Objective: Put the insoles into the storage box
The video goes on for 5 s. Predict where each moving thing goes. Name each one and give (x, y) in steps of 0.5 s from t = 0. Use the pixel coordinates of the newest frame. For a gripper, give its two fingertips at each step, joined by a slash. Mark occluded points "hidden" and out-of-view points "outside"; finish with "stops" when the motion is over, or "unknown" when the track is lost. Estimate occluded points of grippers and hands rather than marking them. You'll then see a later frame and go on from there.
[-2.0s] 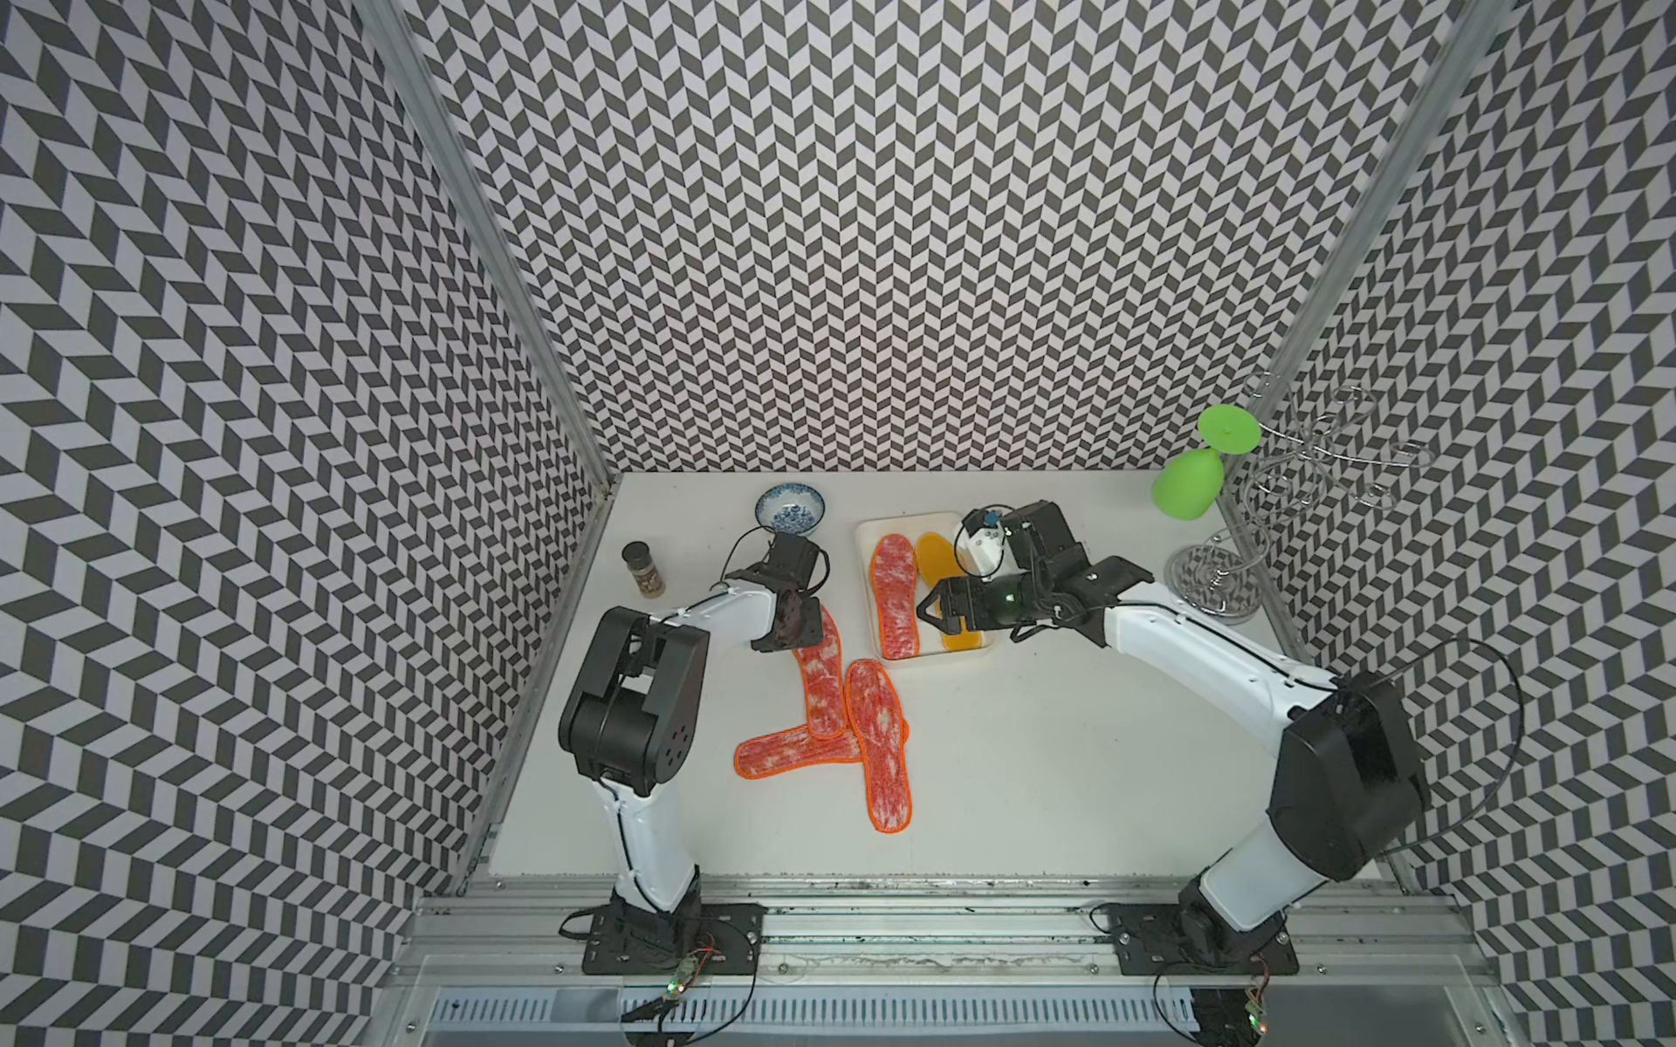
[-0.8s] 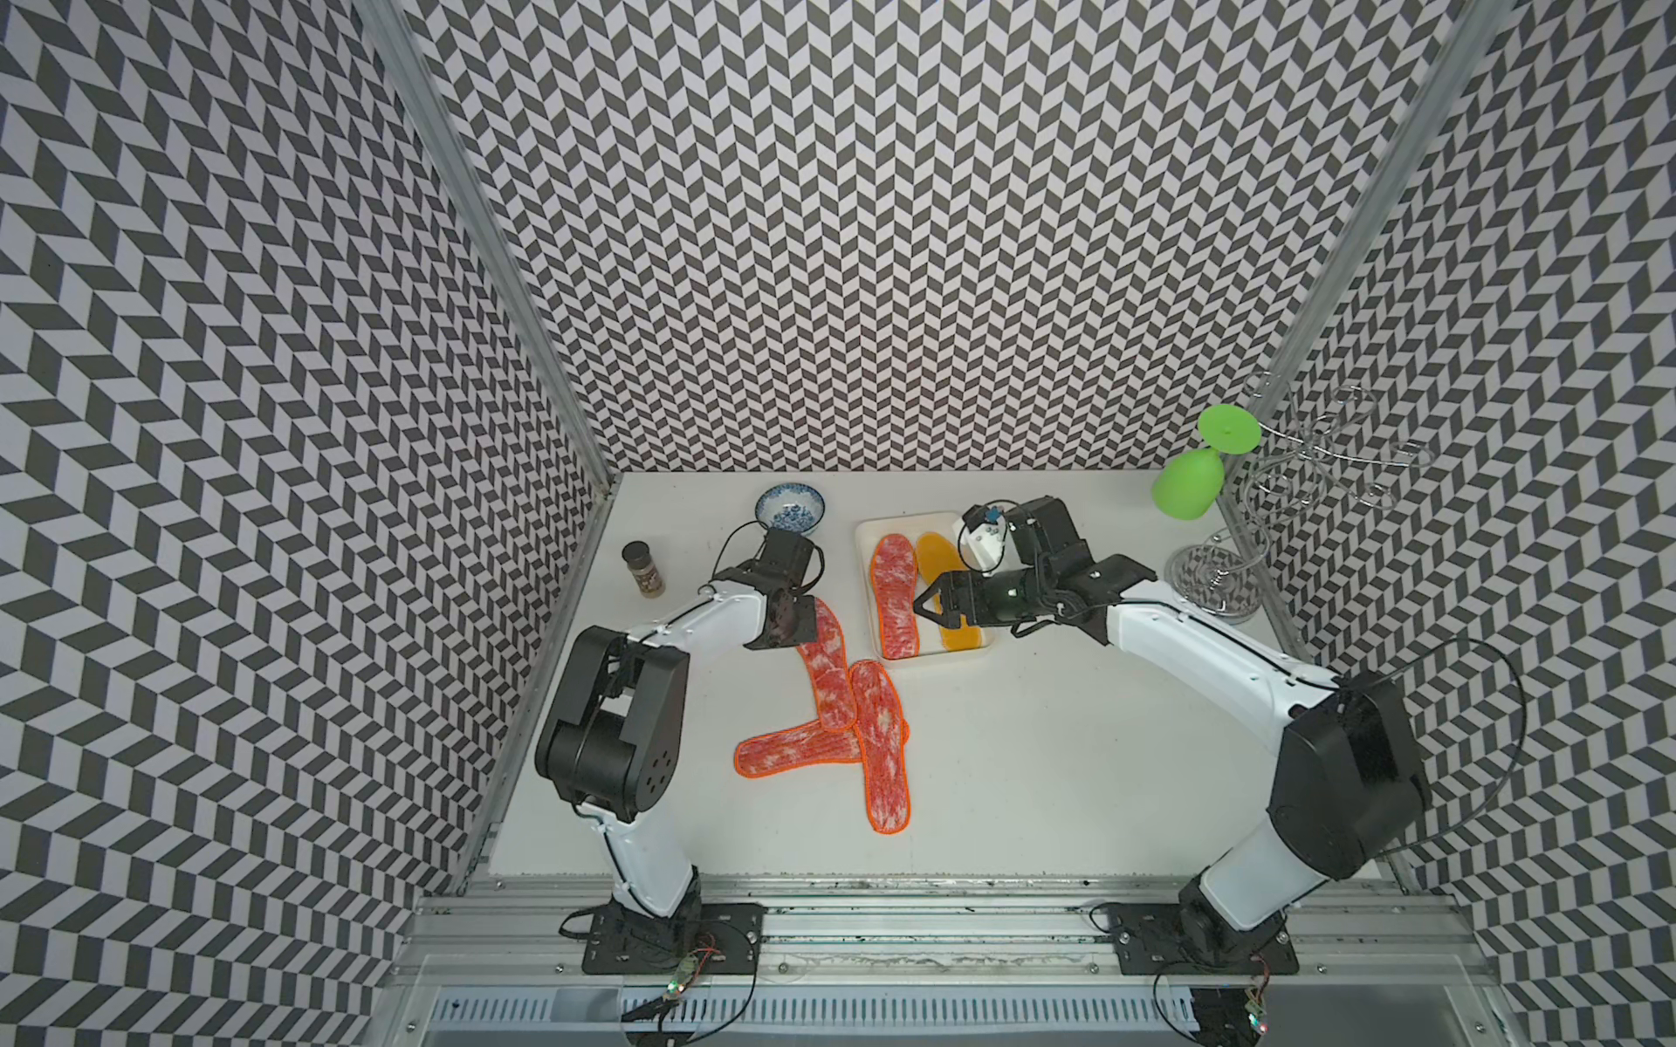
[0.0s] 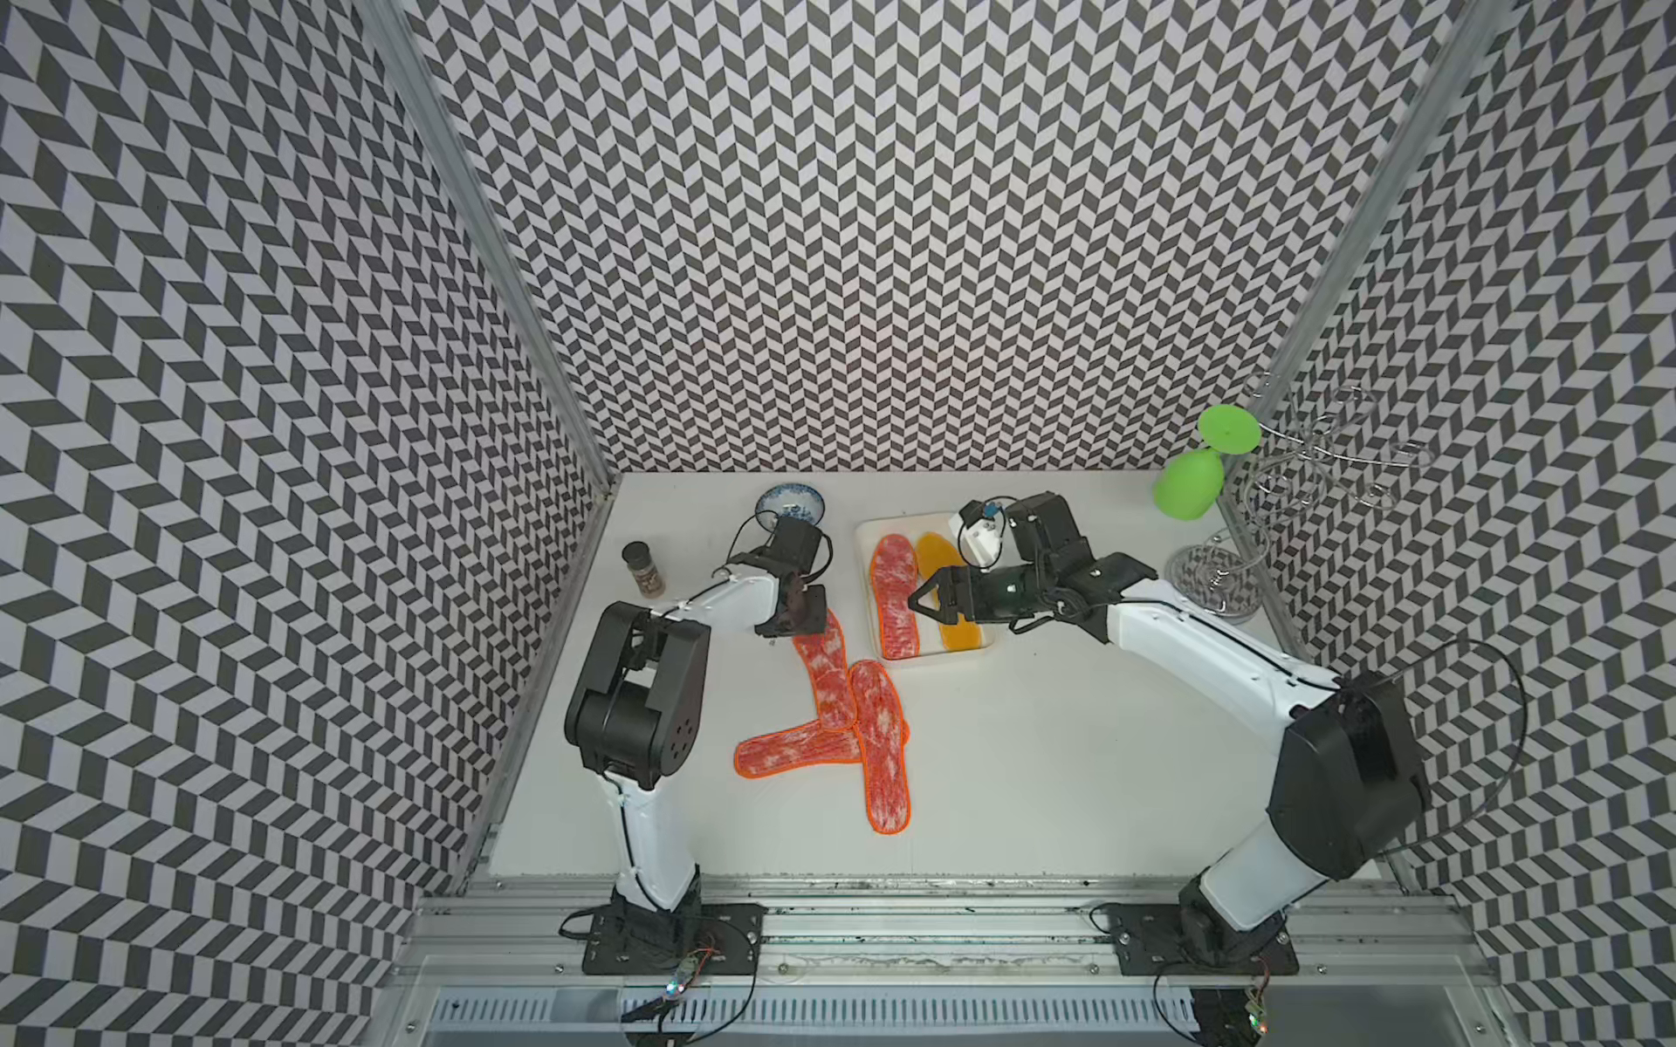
red patterned insole: (830, 678) (830, 681) (829, 676) (828, 674) (830, 678) (830, 681) (830, 681) (831, 681) (833, 676) (834, 659) (846, 637)
left gripper: (820, 628)/(804, 631) (822, 623)/(807, 626) (817, 621)/(803, 626) (814, 619)/(800, 624) (812, 615)/(796, 620) (814, 620)/(801, 626) (818, 620)/(803, 626) (822, 618)/(806, 623) (822, 614)/(807, 619) (816, 600)/(805, 607) (824, 574)/(817, 585)

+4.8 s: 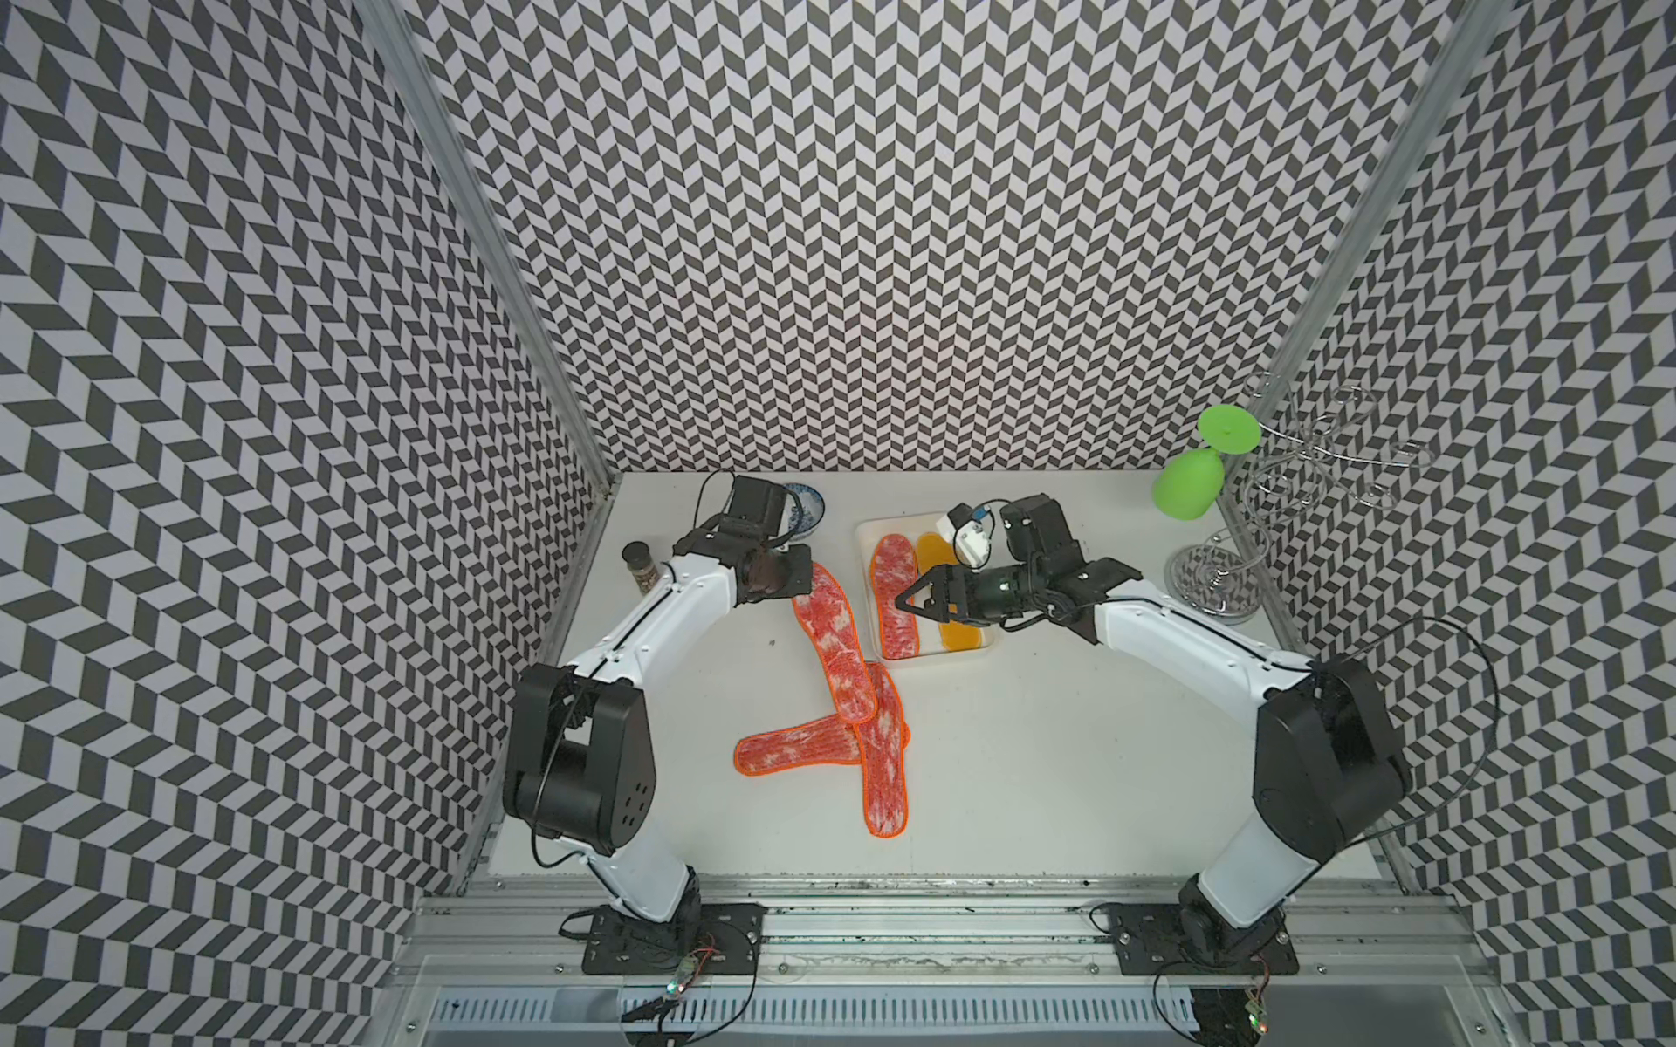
red patterned insole: (835, 641) (862, 631) (875, 631) (883, 612) (888, 576) (890, 581) (911, 573) (940, 575) (953, 583) stops
left gripper: (814, 581)/(807, 592) (838, 563)/(833, 576) (851, 558)/(846, 571) (851, 558)/(848, 571) (880, 573)/(877, 584) (885, 568)/(883, 576) (906, 560)/(904, 568) (935, 558)/(932, 566) (948, 569)/(945, 577) stops
right gripper: (896, 599)/(922, 620) (880, 599)/(904, 618) (875, 607)/(896, 623) (883, 592)/(898, 605) (893, 558)/(904, 568) (896, 563)/(906, 571) (990, 534)/(1006, 550) (999, 541)/(1013, 555) stops

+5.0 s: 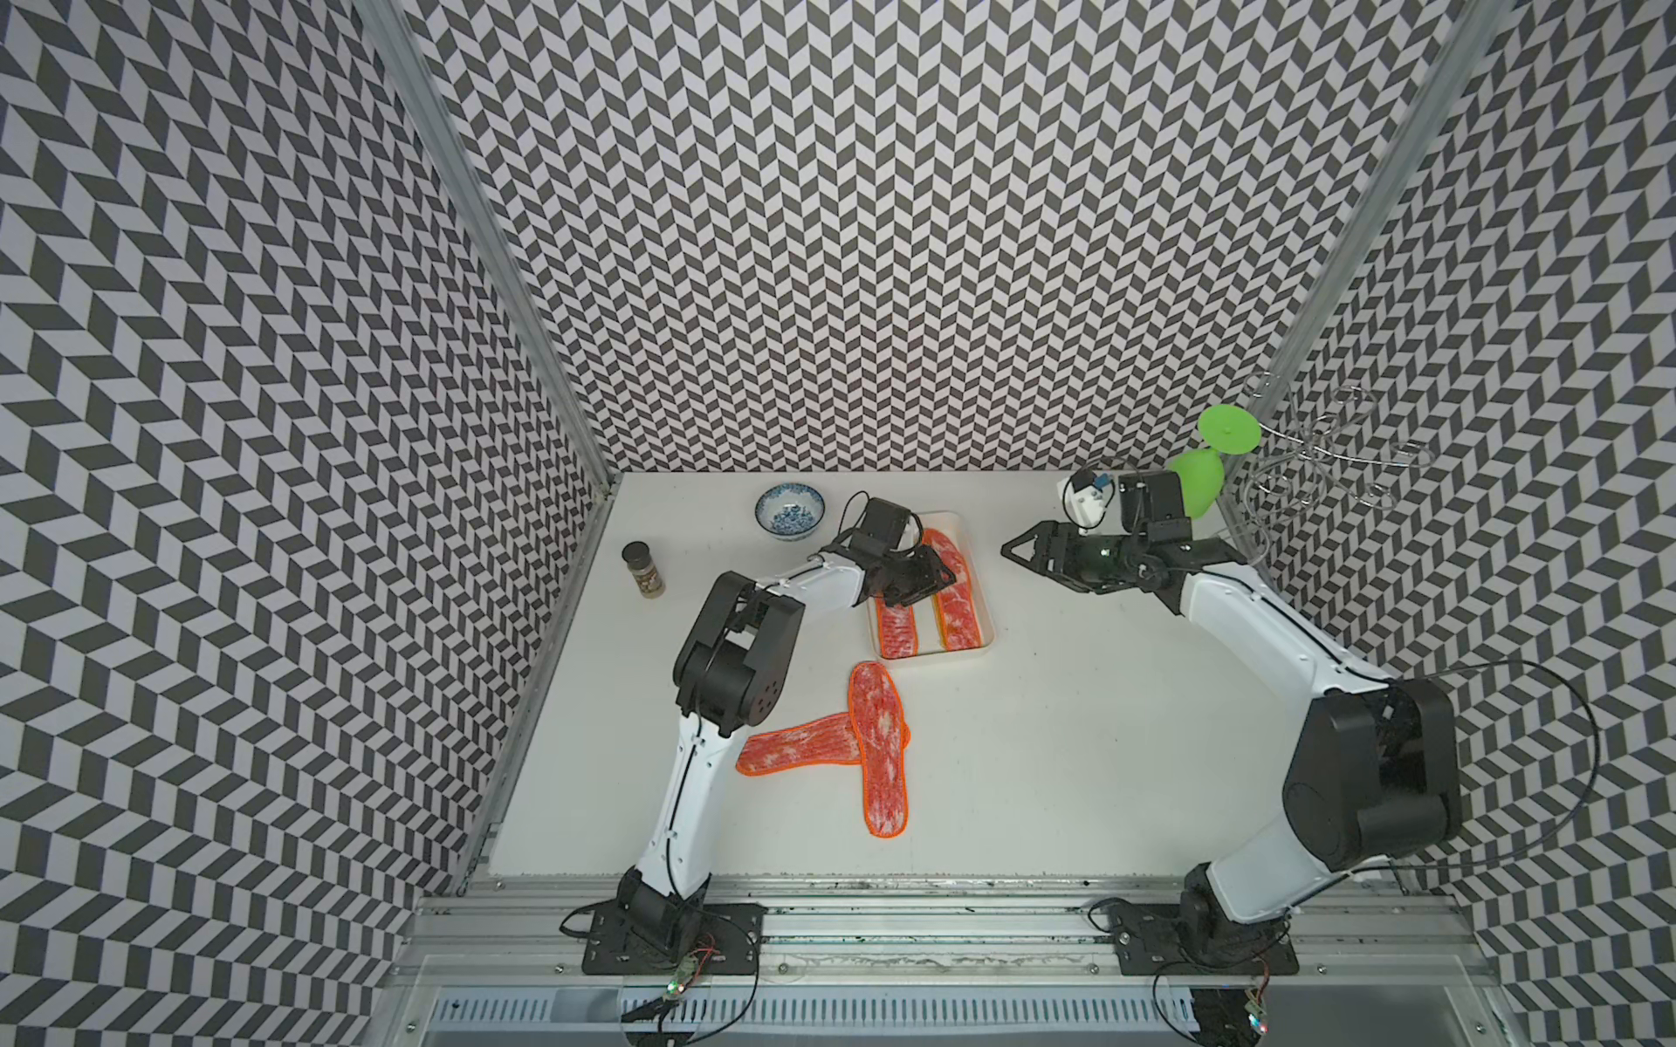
left gripper: (956, 571)/(948, 584) (953, 569)/(946, 582) (951, 568)/(943, 581) (906, 617)/(900, 632) (855, 673)/(850, 691) (827, 699)/(820, 716) (828, 722)/(816, 732) (842, 723)/(827, 731) (847, 725)/(831, 733) stops
right gripper: (1000, 547)/(1016, 560) (1000, 546)/(1016, 560) (1000, 545)/(1016, 560) (974, 575)/(992, 592) (944, 610)/(965, 629) (931, 624)/(953, 643) stops

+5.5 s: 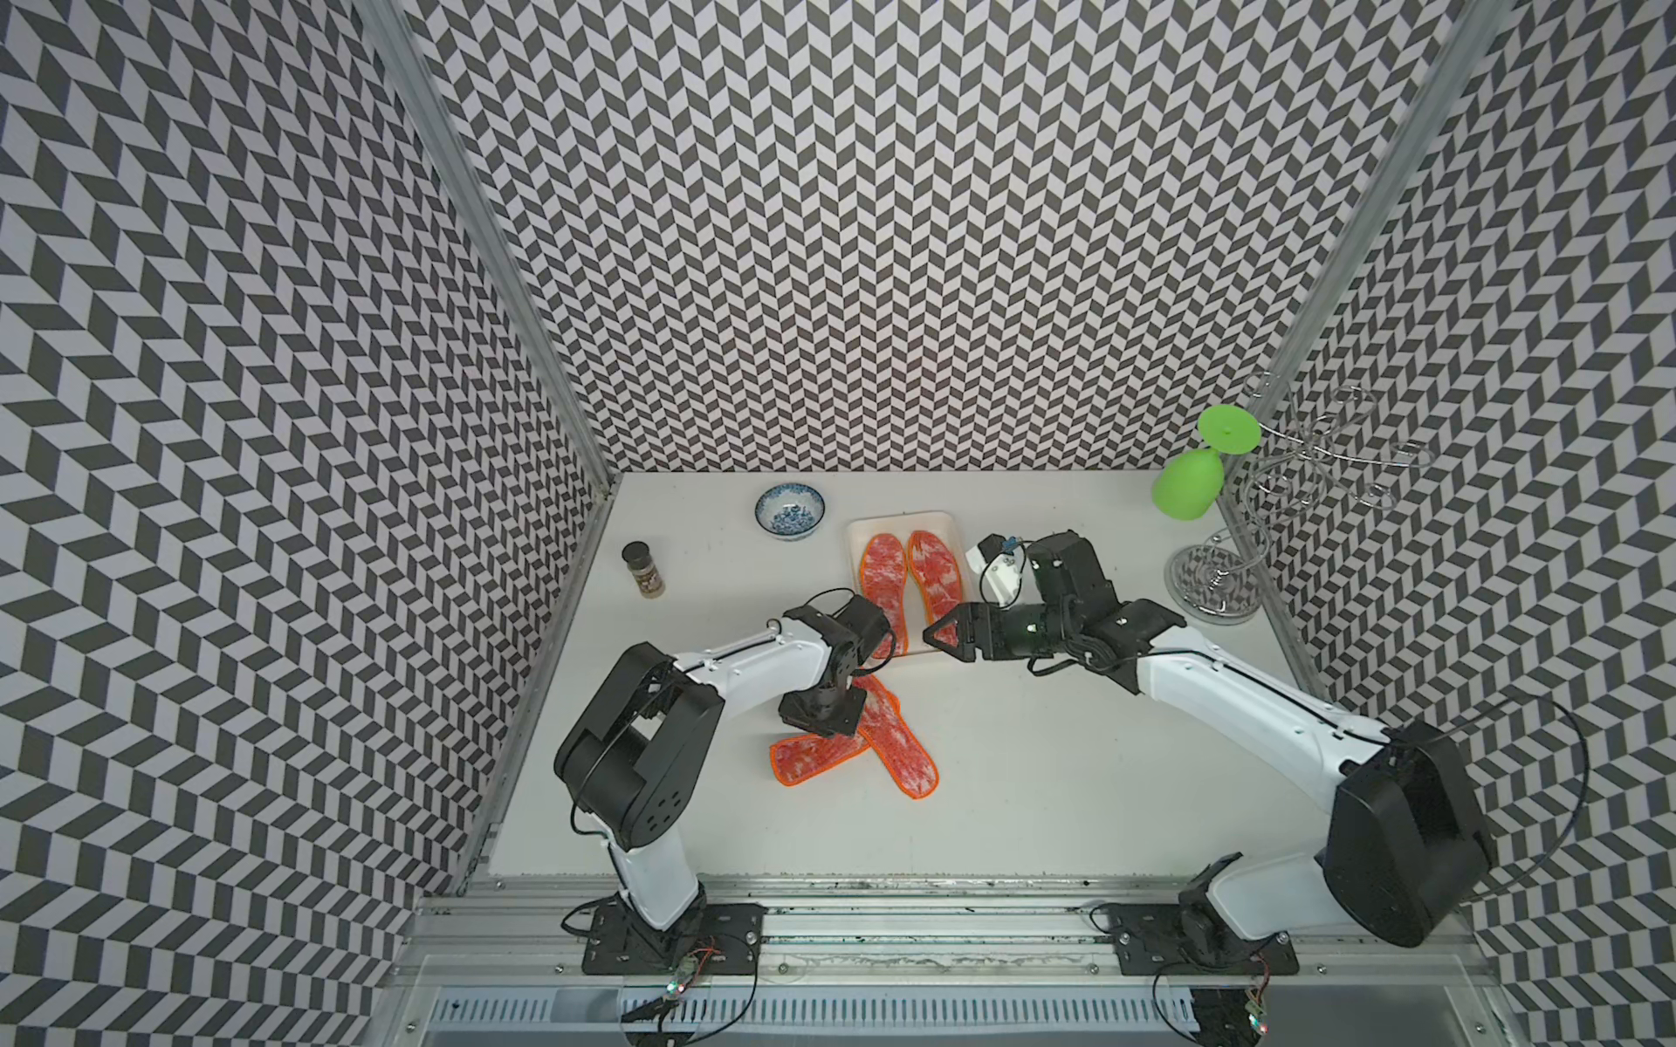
red patterned insole: (835, 741) (812, 725) (796, 681) (813, 651) (802, 637) (783, 630) (782, 624) (777, 615) (788, 613) (809, 611) (816, 606)
red patterned insole: (888, 730) (872, 712) (846, 665) (868, 635) (857, 617) (849, 604) (858, 605) (868, 649) (876, 703) (880, 728) (880, 728)
left gripper: (859, 725)/(843, 733) (843, 709)/(830, 717) (833, 675)/(822, 683) (848, 642)/(837, 648) (832, 619)/(823, 626) (802, 608)/(795, 616) (789, 612)/(784, 623) (779, 612)/(776, 626) (785, 612)/(784, 626) (804, 614)/(804, 626) (811, 612)/(811, 623)
right gripper: (922, 633)/(945, 649) (922, 626)/(945, 644) (924, 623)/(945, 641) (928, 617)/(945, 639) (903, 625)/(922, 645) (870, 635)/(893, 651) (876, 652)/(896, 665) (897, 680)/(918, 691) (889, 638)/(912, 655) (862, 595)/(886, 616) (841, 596)/(859, 613)

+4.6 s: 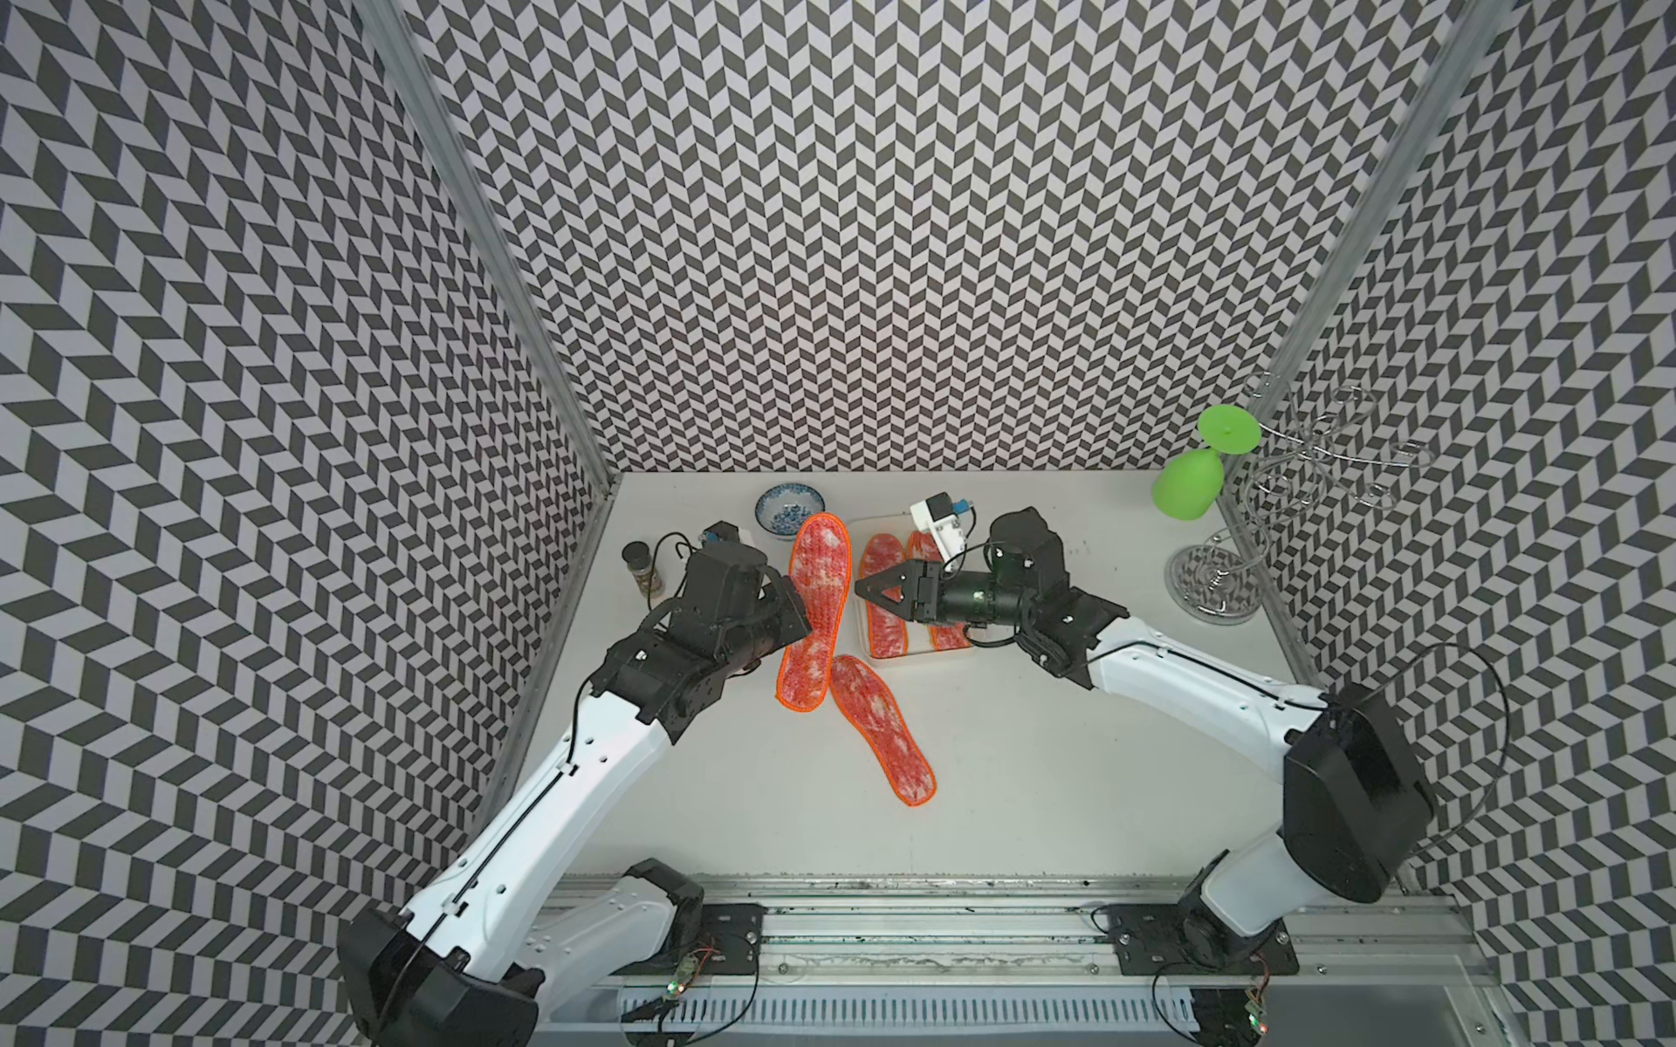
red patterned insole: (814, 610) (816, 605) (836, 593) (880, 576) (891, 575) (885, 584) stops
left gripper: (809, 615)/(809, 626) (811, 612)/(811, 622) (819, 601)/(816, 616) (818, 573)/(815, 611) (823, 569)/(818, 607) (827, 583)/(819, 619) (825, 590)/(815, 627) (829, 598)/(818, 634) (836, 620)/(823, 650) (846, 650)/(833, 676) (875, 709)/(862, 730)
right gripper: (854, 586)/(877, 607) (838, 599)/(854, 614) (844, 595)/(853, 606) (889, 578)/(897, 586) (901, 576)/(909, 584) (892, 586)/(900, 594) (888, 585)/(899, 594) (886, 582)/(900, 593) (881, 588)/(900, 599) (896, 595)/(914, 609) (938, 599)/(956, 618)

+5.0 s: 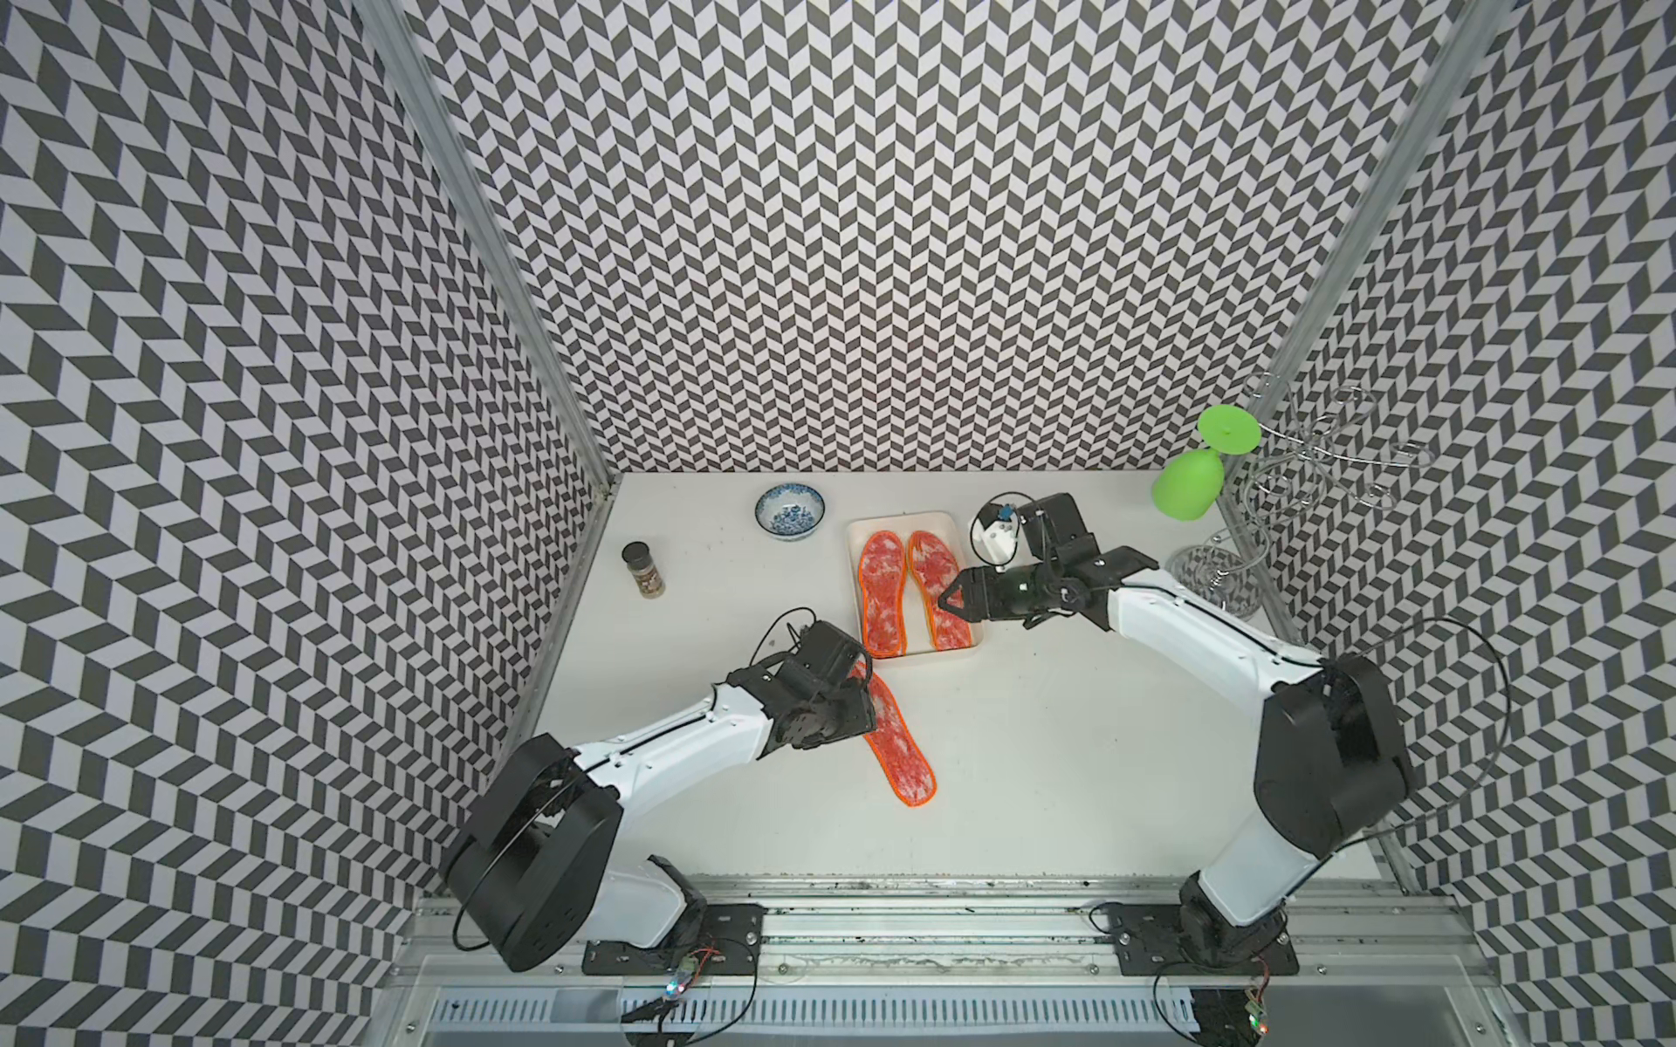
red patterned insole: (885, 728) (885, 728) (882, 730) (880, 733) (873, 741) (867, 748) (864, 749) (863, 744) (853, 740) (843, 724) (854, 667)
left gripper: (875, 709)/(862, 730) (883, 704)/(867, 720) (886, 709)/(869, 724) (890, 715)/(872, 728) (876, 716)/(860, 728) (862, 717)/(848, 728) (859, 710)/(844, 720) (862, 699)/(847, 708) (854, 690)/(839, 701) (842, 672)/(829, 683) (848, 615)/(835, 628)
right gripper: (938, 599)/(956, 618) (969, 620)/(987, 639) (968, 628)/(987, 647) (966, 636)/(987, 654) (946, 647)/(968, 664) (925, 658)/(948, 674) (917, 663)/(939, 678) (916, 665)/(938, 678) (911, 661)/(933, 675) (900, 656)/(920, 669) (877, 652)/(893, 665)

